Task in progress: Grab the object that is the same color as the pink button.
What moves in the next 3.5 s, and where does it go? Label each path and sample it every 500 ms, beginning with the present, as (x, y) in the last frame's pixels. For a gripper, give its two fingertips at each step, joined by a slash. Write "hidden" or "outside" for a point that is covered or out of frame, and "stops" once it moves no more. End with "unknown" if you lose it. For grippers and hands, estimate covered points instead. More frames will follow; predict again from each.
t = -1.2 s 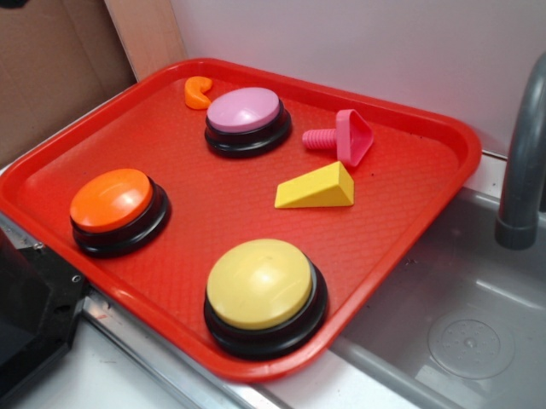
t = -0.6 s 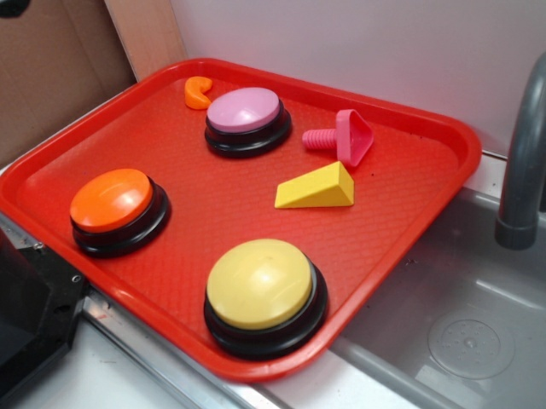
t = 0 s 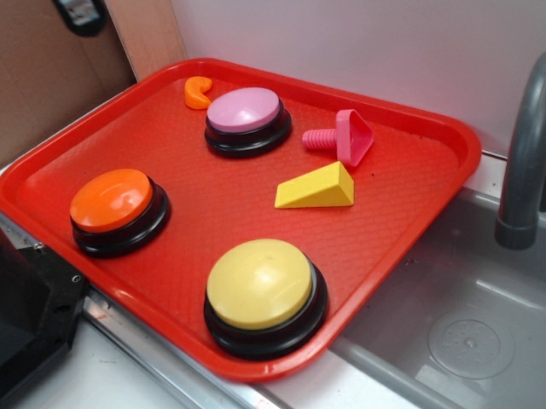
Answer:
pink toy bolt: (343, 138) (343, 138) (343, 138) (343, 137) (344, 130) (340, 121) (285, 81) (180, 14)
robot's right gripper: (118, 16)/(127, 46) (258, 67)/(258, 109) (336, 119)/(329, 160) (350, 138)/(337, 177) (349, 142)/(341, 164) (347, 142)/(340, 162) (298, 98)/(299, 116) (170, 32)/(183, 39)

